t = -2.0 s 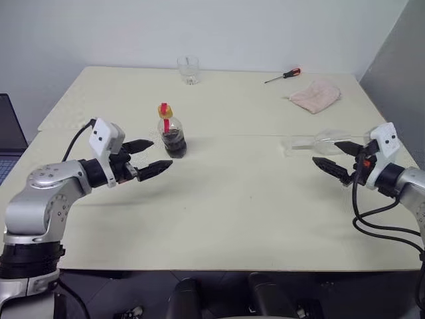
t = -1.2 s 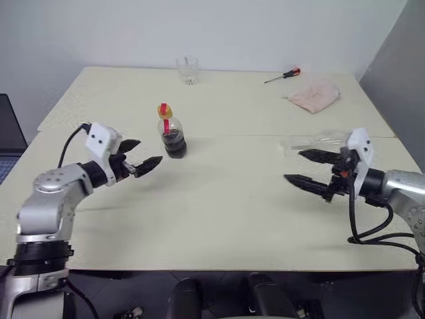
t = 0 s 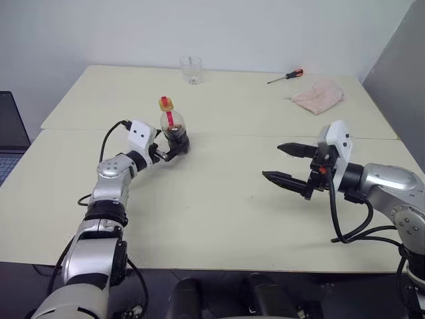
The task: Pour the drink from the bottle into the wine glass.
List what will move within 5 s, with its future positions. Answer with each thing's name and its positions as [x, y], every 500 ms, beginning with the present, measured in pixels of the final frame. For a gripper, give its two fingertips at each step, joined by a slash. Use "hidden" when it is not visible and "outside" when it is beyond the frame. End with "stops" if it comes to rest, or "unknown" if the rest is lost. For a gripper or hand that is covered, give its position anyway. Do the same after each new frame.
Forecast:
plastic bottle with dark drink: [174, 129] [176, 131] [181, 132] [202, 137] [223, 147] [229, 147] [229, 159] [235, 169] [237, 174] stops
yellow bottle cap with red tape: [166, 104] [170, 107] [175, 108] [198, 113] [225, 123] [232, 124] [230, 131] [238, 139] [242, 144] [246, 148] [245, 150]
left gripper: [161, 130]/[185, 144] [168, 126]/[190, 132] [175, 127]/[196, 132] [196, 133]/[216, 139] [216, 147]/[235, 156] [223, 149]/[241, 157] [228, 153]/[243, 163] [239, 162]/[251, 174] [242, 165]/[252, 178] [244, 168]/[254, 182] [243, 169]/[253, 182]
right gripper: [262, 172]/[277, 147] [264, 169]/[281, 144] [263, 160]/[282, 136] [241, 128]/[269, 112] [222, 125]/[252, 109] [219, 124]/[247, 107] [247, 131]/[270, 116] [243, 145]/[263, 126] [239, 148]/[257, 130] [234, 148]/[250, 133] [232, 150]/[250, 134]

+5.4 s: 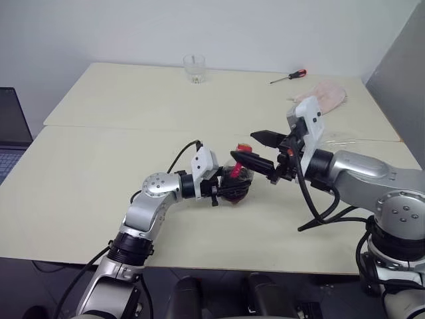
plastic bottle with dark drink: [237, 177] [238, 178] [240, 180] [242, 181] [250, 170] [248, 169] [250, 167] [249, 167] stops
yellow bottle cap with red tape: [244, 151] [246, 153] [248, 156] [251, 158] [258, 144] [254, 145] [260, 140] [258, 141] [257, 141] stops
left gripper: [242, 169]/[252, 182] [243, 170]/[253, 183] [245, 172]/[254, 185] [247, 173]/[256, 186] [252, 162]/[264, 175] [250, 162]/[262, 175] [252, 159]/[264, 171] [251, 159]/[263, 172] stops
right gripper: [230, 152]/[250, 134] [235, 157]/[247, 141] [241, 160]/[245, 145] [247, 163]/[245, 149] [253, 161]/[253, 129] [244, 134]/[271, 113] [239, 136]/[271, 122] [241, 140]/[262, 126] [243, 144]/[254, 130] [245, 148]/[247, 133] [246, 148]/[245, 133]

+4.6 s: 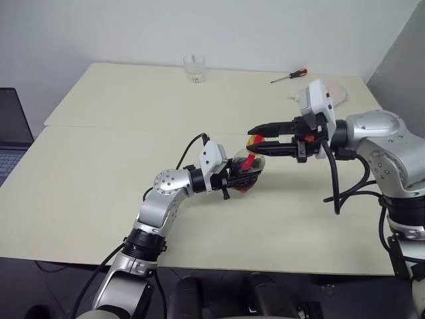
plastic bottle with dark drink: [247, 167] [246, 166] [254, 161] [254, 162] [253, 160] [254, 158] [254, 158] [254, 159] [254, 159] [259, 161] [259, 161]
yellow bottle cap with red tape: [256, 142] [254, 142] [262, 136] [262, 137] [262, 136] [264, 132] [265, 132] [266, 133] [266, 134] [272, 138] [272, 137]
left gripper: [250, 159]/[262, 172] [248, 159]/[260, 171] [254, 155]/[267, 167] [255, 156]/[268, 167] [254, 153]/[267, 164] [254, 151]/[268, 161] [255, 151]/[268, 161] [255, 152]/[268, 163] [256, 153]/[268, 164] [260, 155]/[272, 167] [260, 155]/[272, 167]
right gripper: [246, 148]/[247, 133] [246, 148]/[244, 134] [245, 167]/[238, 128] [268, 96]/[290, 67] [247, 106]/[280, 90] [243, 118]/[275, 110] [246, 122]/[278, 116] [249, 127]/[274, 122] [252, 132]/[271, 128] [259, 141]/[268, 131] [261, 141]/[269, 125]

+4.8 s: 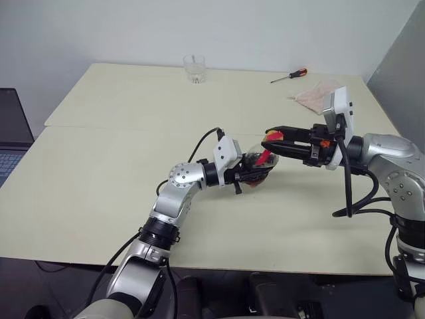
yellow bottle cap with red tape: [274, 138] [269, 137] [269, 134] [270, 130] [270, 129] [269, 129] [271, 131] [270, 132] stops
right gripper: [261, 143]/[265, 131] [261, 137]/[274, 115] [249, 126]/[270, 105] [243, 119]/[268, 104] [249, 123]/[273, 109] [255, 129]/[274, 115] [259, 133]/[269, 122] [259, 140]/[265, 123] [258, 149]/[261, 122] [263, 125]/[274, 100] [257, 117]/[274, 98]

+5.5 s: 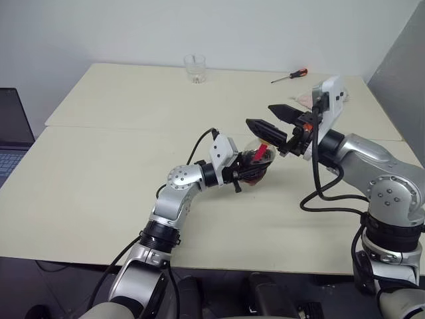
plastic bottle with dark drink: [258, 158] [258, 158] [260, 159] [260, 158] [244, 144] [208, 128] [181, 122] [165, 126] [155, 131] [153, 133] [155, 135]
yellow bottle cap with red tape: [268, 133] [268, 132] [271, 133] [309, 124] [356, 166] [373, 200] [368, 200] [368, 200] hidden hidden hidden
left gripper: [259, 152]/[272, 163] [258, 152]/[271, 163] [261, 153]/[274, 164] [260, 152]/[273, 163] [241, 139]/[258, 147] [202, 123]/[220, 126] [173, 118]/[191, 120] [156, 123]/[175, 124] [145, 130]/[172, 131] [138, 147]/[168, 150] [140, 172]/[169, 177]
right gripper: [246, 120]/[268, 106] [252, 123]/[263, 115] [257, 126]/[265, 119] [295, 117]/[303, 111] [349, 159]/[358, 155] [367, 194]/[379, 192] [353, 181]/[384, 179] [310, 150]/[345, 143] [302, 147]/[336, 140] [300, 145]/[329, 145] [302, 143]/[325, 154]

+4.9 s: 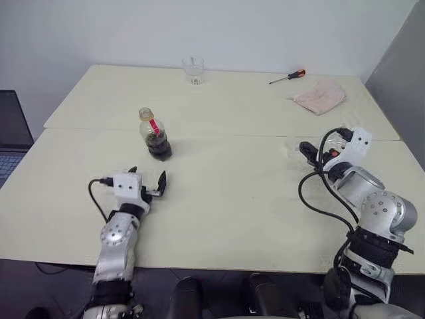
clear wine glass: [322, 145] [320, 144] [318, 144] [316, 142] [263, 129] [232, 128] [240, 144] [248, 150] [241, 143] [238, 142] [237, 143]
left gripper: [136, 166]/[165, 170] [162, 167]/[186, 179] [189, 162]/[208, 181] [211, 158]/[225, 182] [201, 162]/[216, 185] [191, 169]/[207, 190] [187, 172]/[202, 194] [188, 173]/[203, 195] [184, 186]/[199, 205] [180, 182]/[197, 200] [179, 179]/[197, 196]
right gripper: [301, 143]/[325, 154] [302, 140]/[320, 152] [302, 137]/[314, 150] [303, 138]/[307, 146] [256, 137]/[262, 138] [228, 143]/[236, 140] [234, 156]/[243, 153] [238, 159]/[248, 157] [232, 153]/[241, 150] [226, 155]/[243, 146] [222, 158]/[244, 144]

